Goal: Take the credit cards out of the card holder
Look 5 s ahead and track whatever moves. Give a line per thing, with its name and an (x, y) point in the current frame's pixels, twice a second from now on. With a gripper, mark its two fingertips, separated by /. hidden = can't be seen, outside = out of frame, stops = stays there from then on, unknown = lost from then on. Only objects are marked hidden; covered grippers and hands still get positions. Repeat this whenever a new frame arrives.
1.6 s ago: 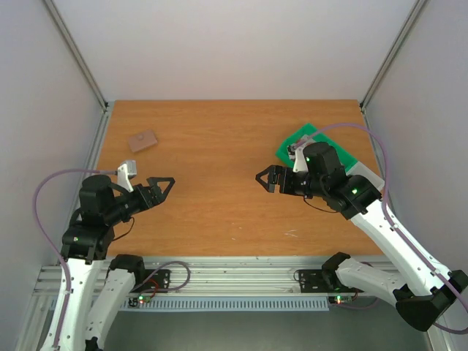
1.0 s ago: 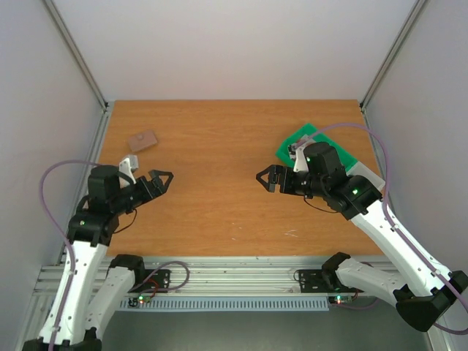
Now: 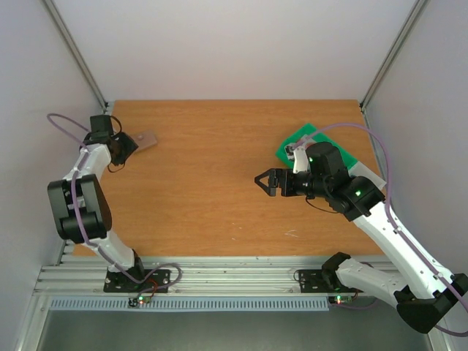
pinkish-brown card holder: (143, 140) (143, 140) (143, 140) (144, 140) (148, 143) (163, 155) (187, 174) (211, 199) (222, 211) (222, 214) (222, 216)
robot's left gripper: (128, 153)/(135, 146) (130, 154)/(135, 148) (130, 151)/(136, 145) (131, 146)/(134, 143) (135, 146)/(135, 146) (145, 154)/(145, 154) (173, 173)/(173, 173) (200, 196)/(200, 196) (209, 206)/(213, 204) (205, 209)/(210, 207) (206, 212)/(208, 210)
robot's right gripper: (257, 187)/(277, 174) (262, 190)/(283, 176) (264, 191)/(285, 177) (265, 189)/(286, 176) (270, 192)/(292, 178) (271, 191)/(294, 178) (269, 198)/(290, 186) (258, 204)/(273, 197) (239, 221)/(251, 212) (228, 217)/(239, 206) (221, 218)/(231, 204)

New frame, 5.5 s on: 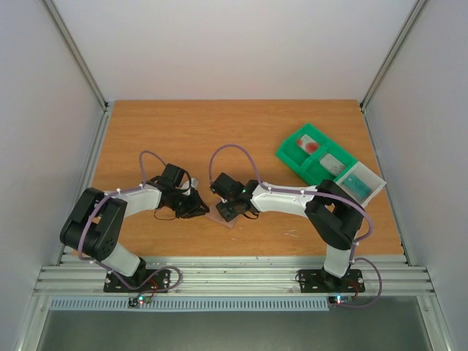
robot's right gripper: (224, 213)/(230, 204) (226, 206)/(227, 204) (229, 206)/(229, 206) (230, 215)/(230, 215) (223, 221)/(223, 221) (227, 220)/(227, 220) (235, 220)/(239, 218) (225, 220)/(236, 215) (224, 222)/(236, 214) (233, 219)/(240, 214) (239, 218)/(241, 216)

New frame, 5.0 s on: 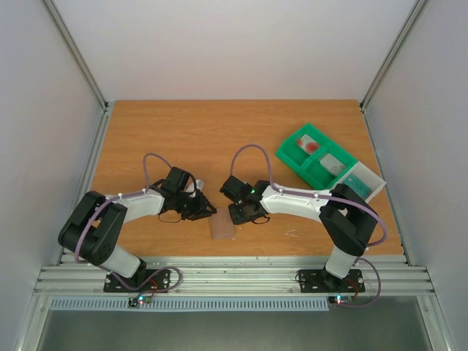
pinkish-brown card holder: (222, 223) (222, 223) (222, 220) (210, 228) (205, 227) (208, 226) (216, 225) stops
robot's left gripper: (211, 214)/(216, 212) (211, 214)/(216, 211) (201, 211)/(214, 205) (197, 217)/(212, 212) (194, 219)/(208, 214) (196, 223)/(201, 221) (200, 222)/(201, 221) (203, 220)/(203, 220) (201, 219)/(204, 218) (194, 216)/(202, 213) (199, 221)/(202, 220)
robot's right gripper: (240, 218)/(242, 216) (236, 218)/(236, 218) (230, 212)/(231, 212) (216, 216)/(216, 216) (211, 214)/(212, 214) (224, 218)/(225, 218) (236, 221)/(242, 219) (227, 220)/(231, 218) (221, 224)/(224, 223) (220, 224)/(223, 222) (215, 223)/(219, 221)

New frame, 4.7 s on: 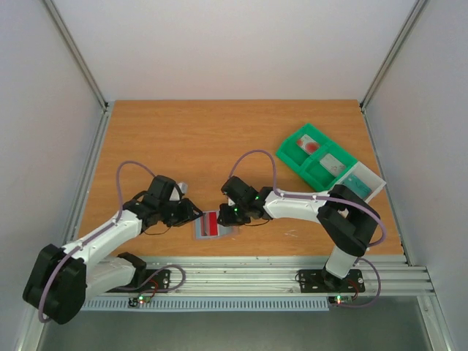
red and white credit card: (210, 224) (210, 223) (210, 223) (211, 223) (213, 222) (214, 222) (215, 222) (222, 217) (224, 209) (218, 204) (213, 206)
robot's left gripper: (197, 216)/(202, 214) (199, 222)/(203, 221) (200, 221)/(203, 220) (200, 221)/(204, 219) (200, 221)/(204, 219) (200, 221)/(204, 219) (199, 221)/(203, 219) (196, 221)/(201, 220) (194, 209)/(205, 204) (196, 205)/(202, 193) (198, 206)/(202, 196)
robot's right gripper: (218, 223)/(222, 222) (215, 223)/(219, 221) (215, 223)/(218, 221) (217, 221)/(219, 221) (218, 221)/(221, 220) (217, 221)/(220, 220) (220, 219)/(220, 219) (226, 215)/(226, 215) (230, 203)/(230, 203) (221, 206)/(221, 206) (215, 212)/(215, 212)

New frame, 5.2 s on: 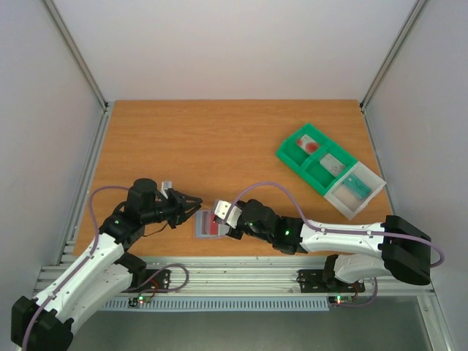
red and white credit card: (212, 208) (214, 203) (215, 197) (218, 197) (221, 195) (224, 195) (227, 190) (246, 171) (270, 161) (293, 150) (307, 145)
robot's left gripper: (200, 205)/(201, 201) (201, 202)/(201, 202) (201, 195)/(201, 195) (203, 195)/(203, 195) (205, 193)/(205, 193) (207, 193)/(207, 193) (206, 195)/(208, 191) (193, 189)/(208, 187) (180, 193)/(202, 195) (177, 192)/(200, 197) (174, 193)/(198, 197)
robot's right gripper: (215, 212)/(215, 212) (216, 216)/(217, 208) (223, 213)/(228, 199) (236, 201)/(243, 193) (234, 201)/(238, 196) (236, 192)/(236, 192) (237, 190)/(237, 190) (255, 168)/(255, 168) (288, 144)/(288, 144) (314, 141)/(314, 141) (314, 136)/(314, 136)

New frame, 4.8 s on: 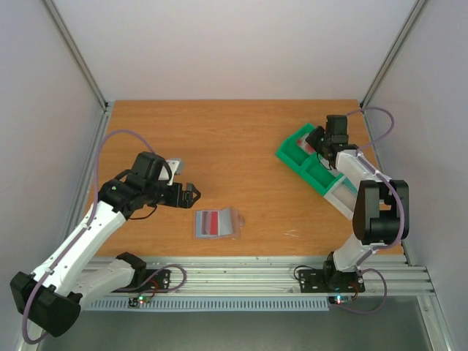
robot's left gripper: (175, 192)/(199, 196) (171, 192)/(196, 196) (171, 192)/(196, 197) (171, 192)/(196, 197) (171, 193)/(196, 197) (183, 197)/(202, 197) (191, 211)/(204, 210) (195, 218)/(204, 216) (198, 221)/(204, 219) stops
robot's right gripper: (313, 138)/(313, 138) (311, 138)/(311, 138) (312, 136)/(313, 136) (312, 138)/(315, 140) (316, 135)/(322, 138) (303, 132)/(310, 135) (256, 178)/(262, 178) (223, 206)/(229, 205) (221, 218)/(226, 216) (223, 218)/(228, 216) (217, 218)/(221, 217)

